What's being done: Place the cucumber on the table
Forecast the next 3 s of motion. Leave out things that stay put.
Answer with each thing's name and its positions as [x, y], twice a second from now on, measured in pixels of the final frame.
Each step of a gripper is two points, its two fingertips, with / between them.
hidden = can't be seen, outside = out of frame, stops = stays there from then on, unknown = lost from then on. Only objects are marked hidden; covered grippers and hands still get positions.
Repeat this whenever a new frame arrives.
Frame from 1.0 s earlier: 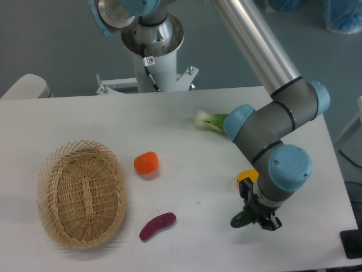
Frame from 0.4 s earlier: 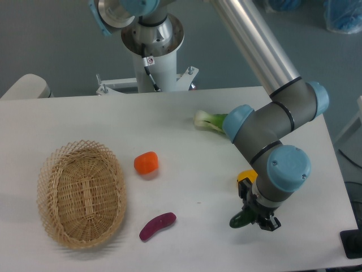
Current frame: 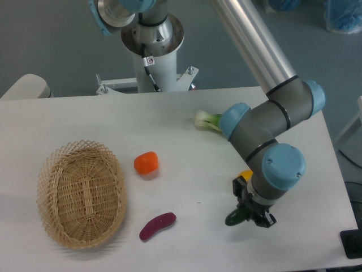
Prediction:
dark green cucumber: [250, 211] [219, 191] [204, 178] [193, 165] stops
gripper: [249, 216]/[244, 209] [218, 192]/[213, 186] [197, 177]/[190, 168] [189, 175]/[174, 156] [204, 187]/[185, 164] [232, 208]/[212, 183] [254, 224]/[234, 197]

